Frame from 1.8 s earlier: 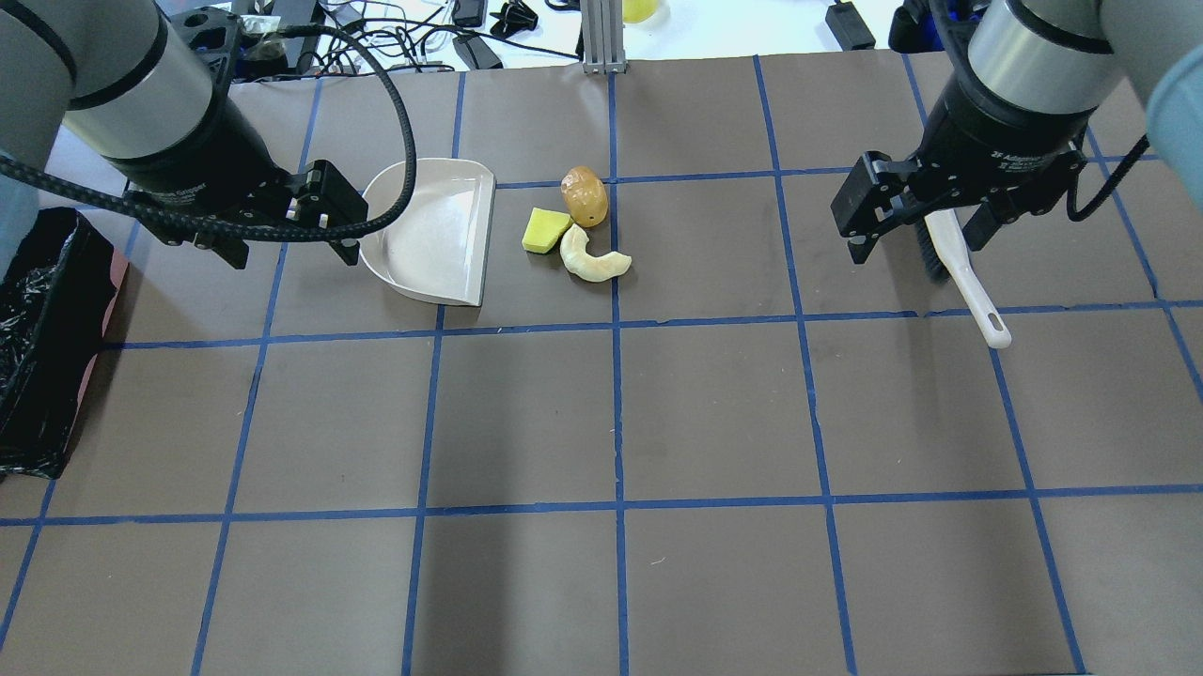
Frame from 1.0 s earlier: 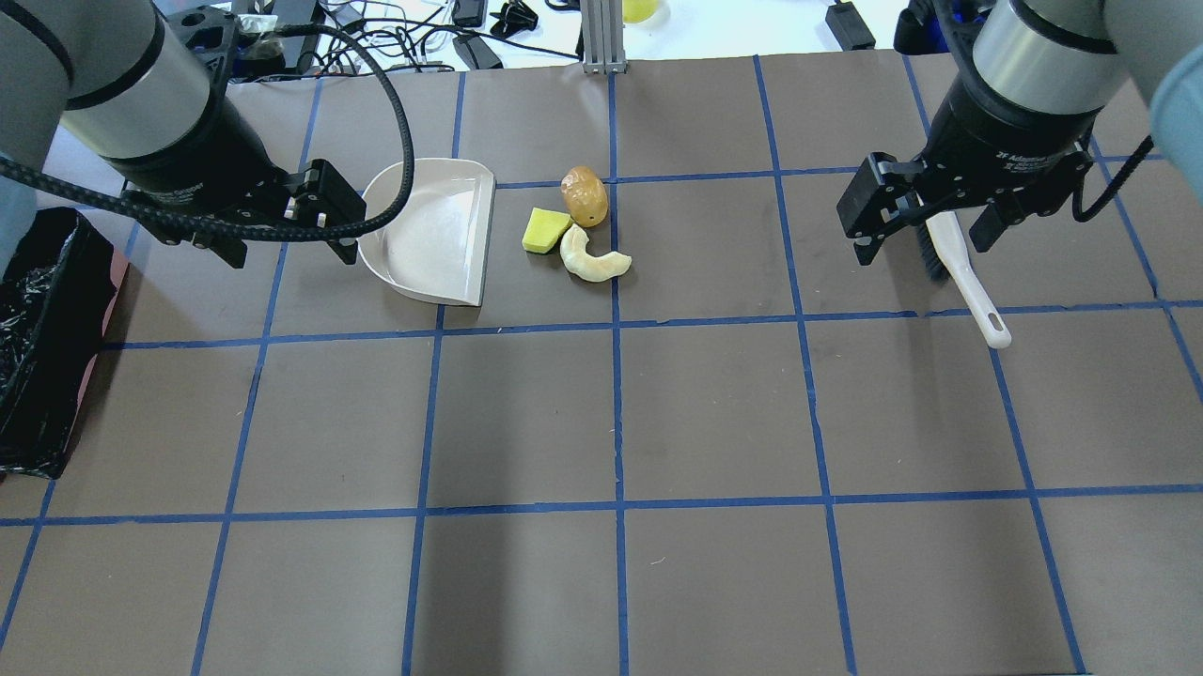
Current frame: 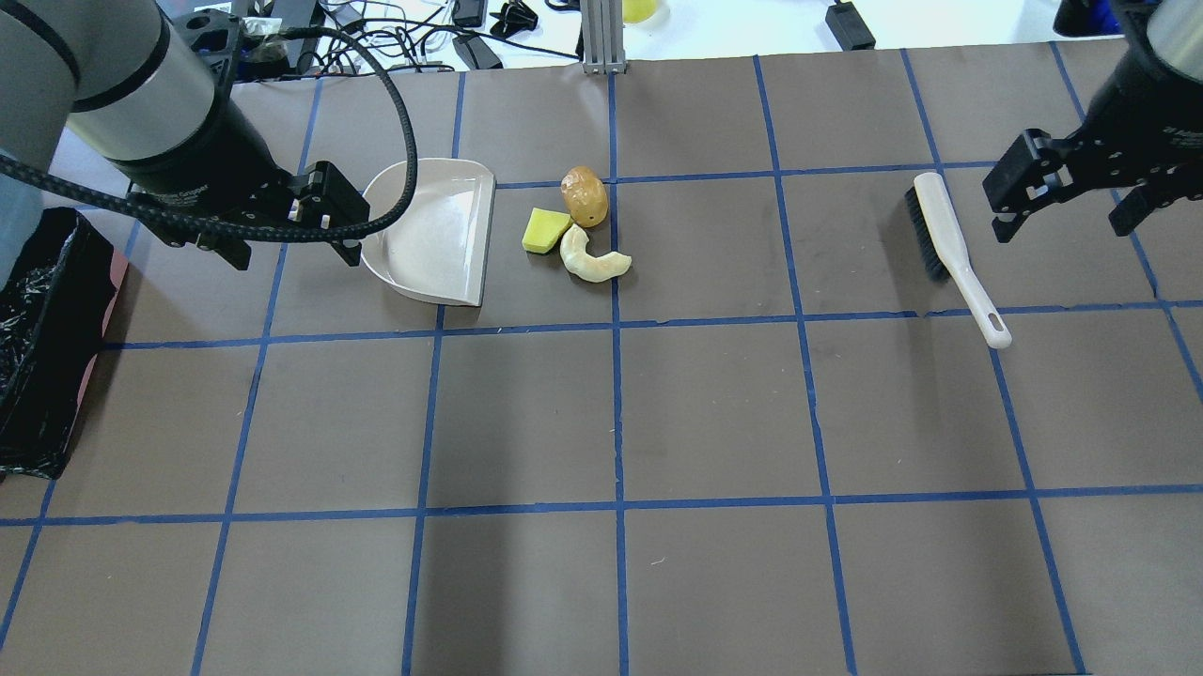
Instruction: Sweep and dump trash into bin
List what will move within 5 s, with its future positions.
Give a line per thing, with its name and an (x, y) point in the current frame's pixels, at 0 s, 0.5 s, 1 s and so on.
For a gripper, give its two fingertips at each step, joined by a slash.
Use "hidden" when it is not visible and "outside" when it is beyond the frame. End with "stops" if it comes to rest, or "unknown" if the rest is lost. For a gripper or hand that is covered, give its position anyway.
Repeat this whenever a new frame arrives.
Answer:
robot's right gripper: (1016, 228)/(1123, 222) (1015, 233)/(1108, 223) (997, 250)/(1081, 240) (972, 279)/(1048, 271) (961, 300)/(1032, 294) (954, 314)/(1022, 309) (953, 321)/(1017, 316) (960, 323)/(1014, 319) (965, 326)/(1006, 322) (971, 327)/(992, 325) (975, 322)/(995, 320)

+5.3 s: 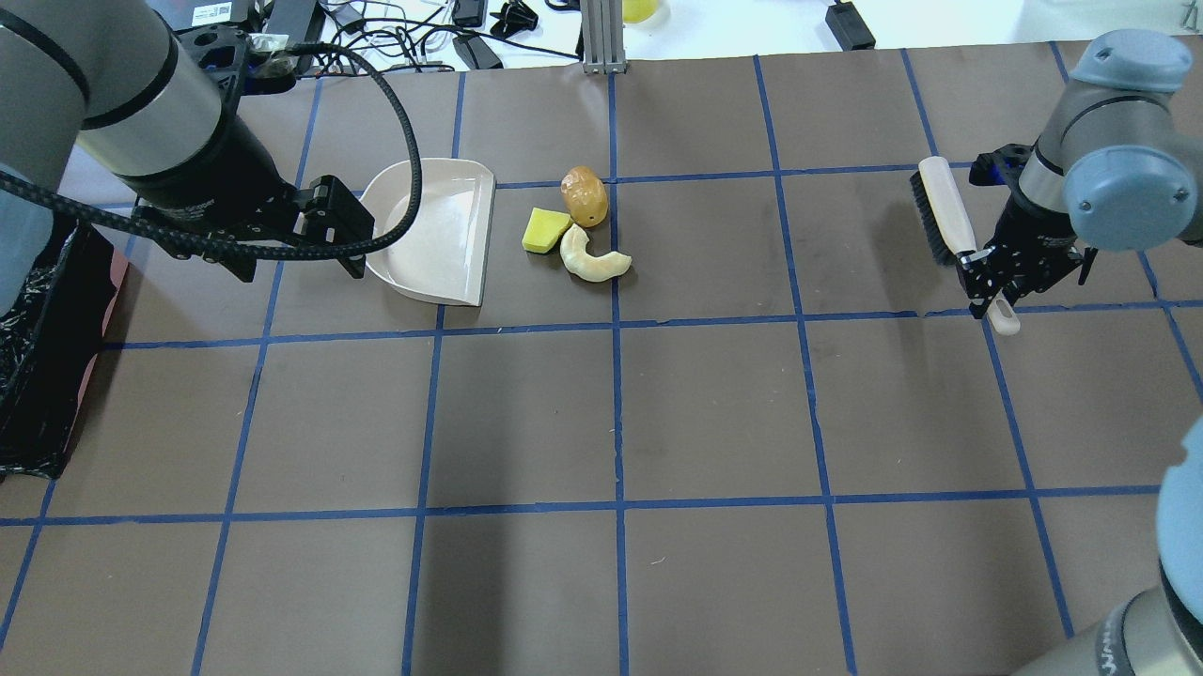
white hand brush with black bristles: (959, 237) (907, 221) (855, 205) (803, 189) (757, 192) (724, 197) (715, 203) (704, 209) (692, 215) (682, 221) (679, 223)
robot's left gripper: (259, 275)/(359, 270) (259, 275)/(359, 270) (259, 275)/(359, 270) (259, 275)/(359, 270) (260, 275)/(360, 271) (265, 276)/(363, 272) (265, 276)/(363, 271) (264, 275)/(363, 271) (269, 277)/(367, 272) (285, 279)/(381, 272) (287, 278)/(382, 273)
robot's right gripper: (977, 314)/(997, 313) (946, 289)/(968, 288) (847, 269)/(869, 268) (787, 267)/(808, 266) (751, 265)/(772, 266) (711, 266)/(731, 268) (703, 272)/(724, 274) (699, 276)/(719, 277) (686, 282)/(706, 283) (674, 287)/(694, 288) (672, 287)/(692, 288)

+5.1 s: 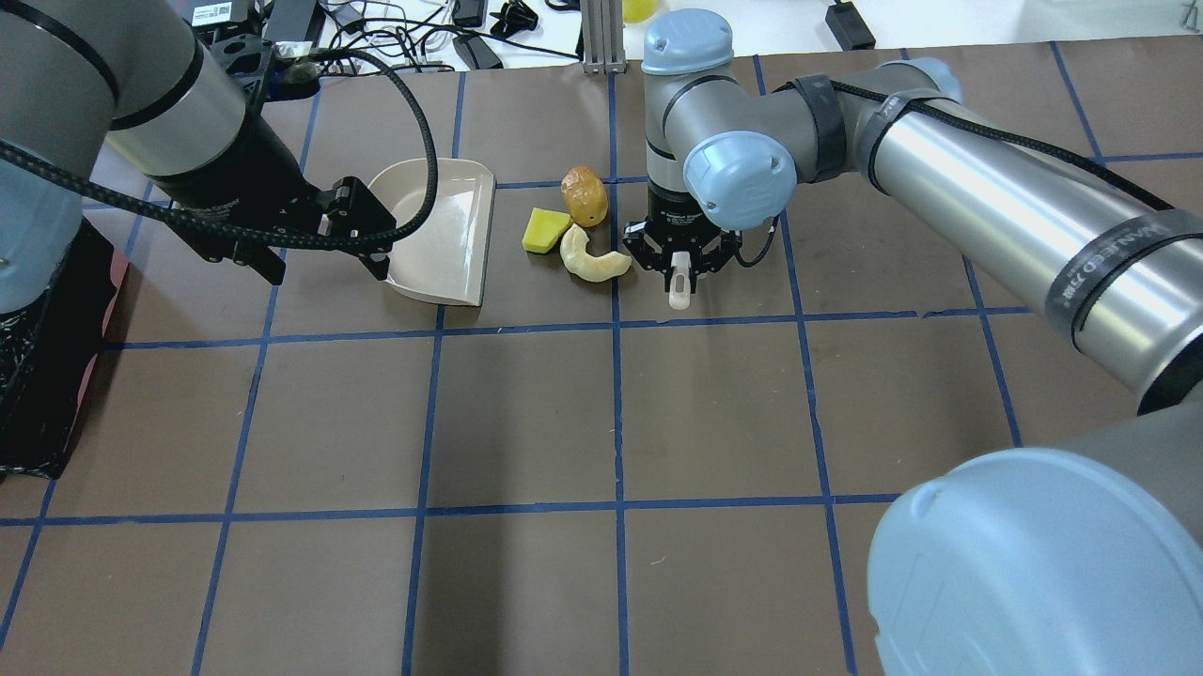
white hand brush with black bristles: (679, 223) (675, 224) (669, 225) (669, 225) (669, 225) (667, 226) (659, 230) (657, 232) (653, 236) (643, 241) (634, 246)
robot's left gripper: (288, 278)/(382, 272) (290, 244)/(382, 239) (272, 183)/(353, 193) (237, 146)/(298, 181) (225, 104)/(259, 156) (250, 109)/(255, 162) (281, 150)/(274, 198) (285, 166)/(276, 211) (289, 175)/(280, 219) (292, 181)/(284, 222) (296, 190)/(289, 228)
robot's right gripper: (672, 288)/(692, 288) (669, 289)/(689, 290) (662, 291)/(681, 292) (661, 291)/(681, 293) (661, 291)/(681, 293) (660, 292)/(680, 294) (647, 295)/(667, 297) (646, 300)/(666, 303) (645, 303)/(664, 306) (641, 304)/(660, 307) (625, 317)/(645, 319)

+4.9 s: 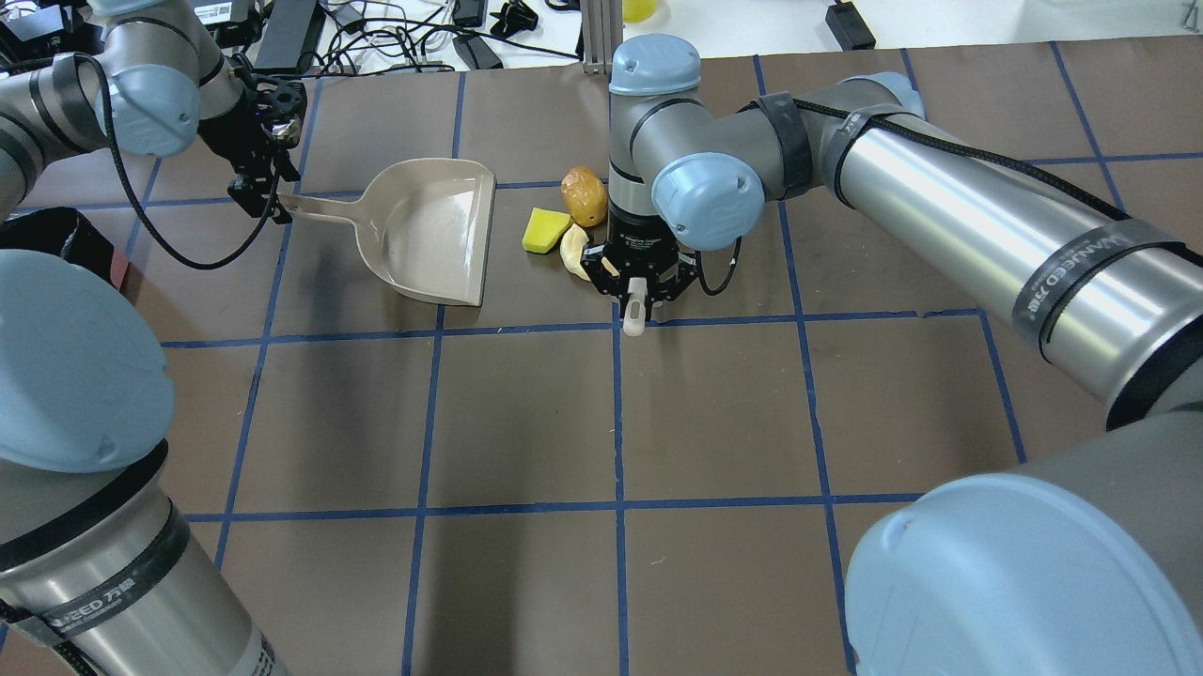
white hand brush with black bristles: (635, 244) (632, 252) (632, 257) (632, 253) (625, 261) (605, 262) (574, 258) (550, 256) (490, 251) (430, 247) (406, 246)
yellow sponge piece: (545, 231) (545, 231) (545, 231) (545, 231) (545, 231) (532, 230) (510, 227) (508, 227) hidden hidden hidden
brown potato-like lump: (585, 195) (585, 195) (585, 195) (585, 195) (585, 195) hidden hidden hidden hidden hidden (461, 171)
pale curved bread piece: (592, 259) (592, 259) (592, 259) (592, 259) (591, 259) (575, 255) (548, 247) (545, 246) hidden hidden hidden
robot's right gripper: (628, 314)/(648, 316) (626, 326)/(646, 328) (626, 328)/(646, 331) (630, 323)/(650, 325) (628, 334)/(648, 337) (608, 342)/(627, 344) (578, 328)/(598, 330) (529, 317)/(547, 320) (476, 316)/(495, 319) (430, 314)/(449, 318) (404, 315)/(424, 319)

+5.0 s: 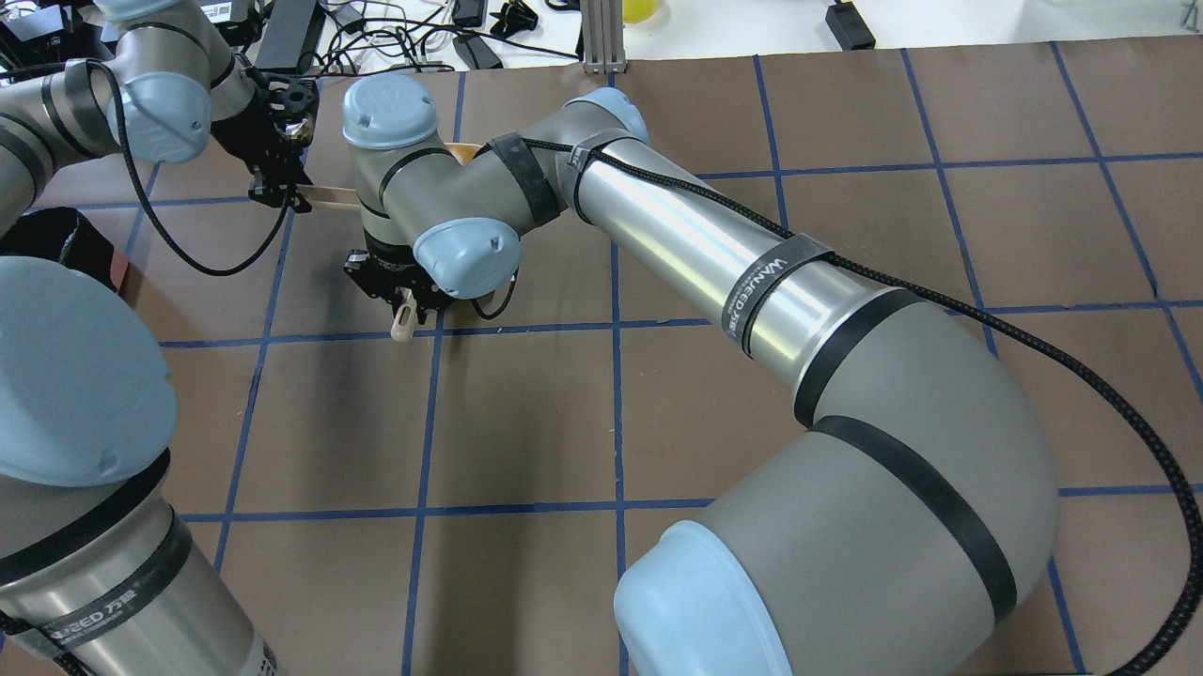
white hand brush with black bristles: (406, 246) (417, 239) (456, 222) (607, 193) (782, 157) (914, 173) (929, 202) (959, 229) stops
beige dustpan: (417, 210) (417, 210) (416, 210) (389, 206) (326, 205) (213, 201) (91, 213) hidden hidden hidden hidden
yellow sponge piece: hidden hidden hidden (370, 190) (320, 190) (211, 188) (86, 198) hidden hidden hidden hidden
brown potato-like lump: (461, 171) hidden hidden (423, 171) (373, 168) (266, 162) (149, 168) hidden hidden (9, 368) (22, 342)
pale curved bread piece: hidden hidden hidden (397, 229) (346, 229) (241, 229) (123, 241) hidden hidden hidden hidden
robot's left gripper: (310, 195)/(307, 213) (311, 195)/(308, 213) (312, 196)/(310, 214) (285, 195)/(283, 214) (213, 195)/(210, 214) (73, 197)/(69, 218) outside outside outside outside outside
robot's right gripper: (404, 315)/(423, 319) (414, 312)/(435, 316) (458, 301)/(478, 305) (596, 277)/(618, 278) (770, 236)/(794, 238) (911, 251)/(934, 253) (942, 281)/(963, 282) (975, 302)/(997, 301) stops

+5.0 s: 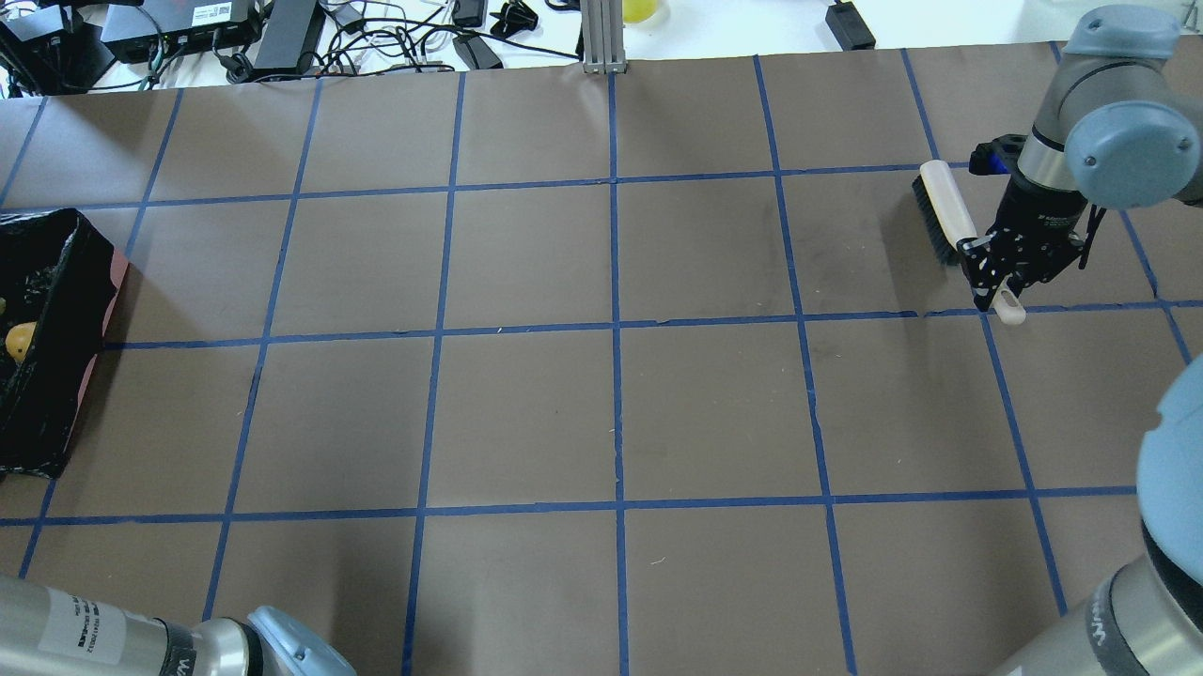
beige dustpan: hidden hidden hidden hidden hidden (4, 276) (52, 226) (180, 199) (276, 203) (346, 199) (358, 198)
robot's left gripper: outside outside outside outside outside outside outside (5, 143)/outside (130, 153)/(125, 175) (206, 157)/(203, 177) (223, 157)/(220, 177)
robot's right gripper: (982, 306)/(1003, 305) (981, 307)/(1002, 305) (979, 307)/(999, 305) (966, 298)/(1019, 294) (980, 263)/(1057, 258) (987, 190)/(1084, 191) (871, 201)/(967, 197) (853, 205)/(949, 202) (861, 207)/(961, 205) (862, 208)/(963, 205) (845, 220)/(946, 214)

